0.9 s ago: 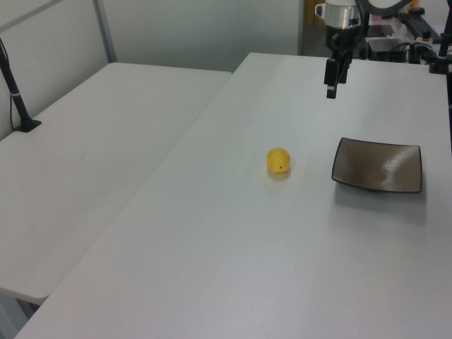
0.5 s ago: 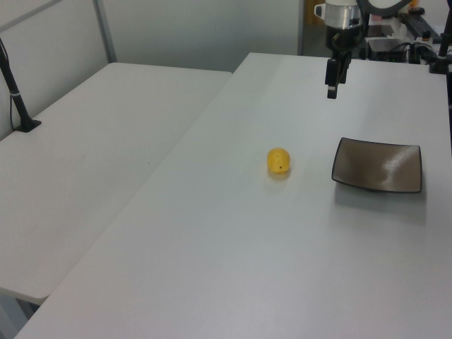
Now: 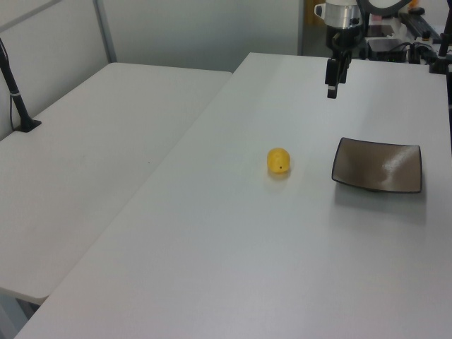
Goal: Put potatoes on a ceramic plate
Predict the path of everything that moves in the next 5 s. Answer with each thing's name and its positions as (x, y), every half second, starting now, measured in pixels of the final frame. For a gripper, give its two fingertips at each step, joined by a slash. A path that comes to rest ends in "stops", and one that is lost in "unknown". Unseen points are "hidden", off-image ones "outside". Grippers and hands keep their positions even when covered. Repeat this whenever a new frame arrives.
yellow potato: (278, 160) (278, 160) (278, 160) (278, 160) (278, 160) (278, 160) (286, 160) (284, 160) (279, 153) (288, 133) (323, 116)
gripper: (341, 84)/(332, 98) (342, 84)/(331, 98) (332, 85)/(310, 93) (313, 93)/(285, 95) (300, 114)/(271, 113) (300, 142)/(271, 145) (300, 156)/(270, 160) (292, 159)/(272, 162) (287, 153)/(267, 156) (292, 133)/(272, 136) (325, 115)/(308, 124)

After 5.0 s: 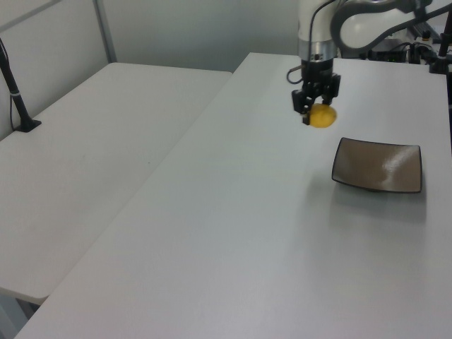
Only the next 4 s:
yellow potato: (322, 116) (363, 117) (386, 153) (377, 160) (377, 159) (370, 163) stops
gripper: (324, 115)/(307, 124) (361, 114)/(349, 126) (374, 128)/(361, 144) (375, 127)/(361, 144) (367, 118)/(356, 136) (356, 77)/(346, 94) (345, 62)/(335, 76) (338, 66)/(327, 79) (337, 65)/(325, 78)

